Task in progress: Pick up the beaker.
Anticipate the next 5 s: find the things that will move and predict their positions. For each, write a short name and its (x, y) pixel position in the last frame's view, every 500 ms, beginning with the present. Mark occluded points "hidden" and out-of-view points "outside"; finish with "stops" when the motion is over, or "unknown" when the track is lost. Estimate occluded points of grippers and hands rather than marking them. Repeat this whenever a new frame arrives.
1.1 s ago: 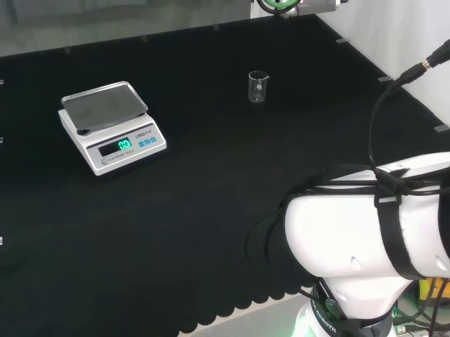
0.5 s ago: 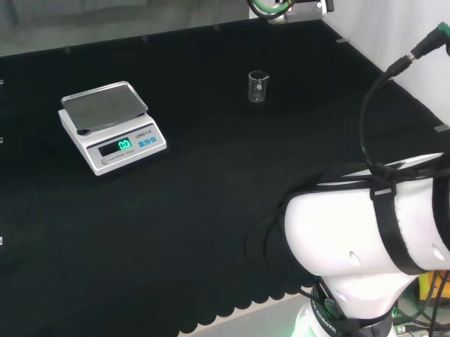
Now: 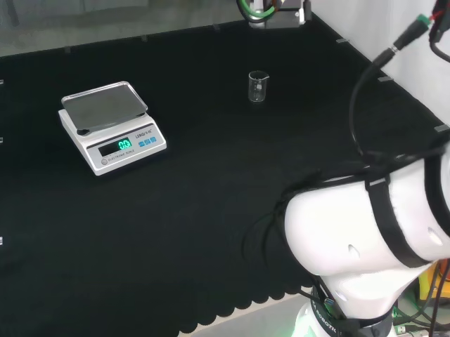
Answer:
robot's hand: outside outside outside (229, 11) (239, 23) (241, 36) (244, 48) (252, 63) (247, 68) (249, 72) (251, 78)

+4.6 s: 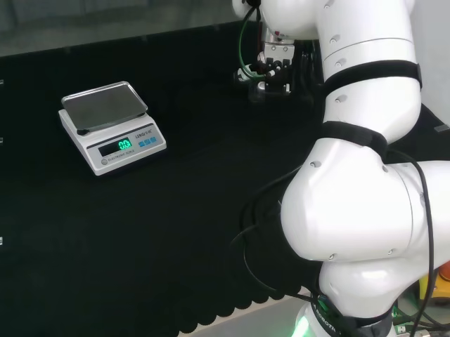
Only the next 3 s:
small glass beaker: (258, 86) (258, 89) (257, 92) (259, 86) (262, 62) (254, 40) (238, 42)
robot's hand: (249, 72) (251, 79) (252, 84) (253, 79) (252, 54) (241, 23) (222, 29)

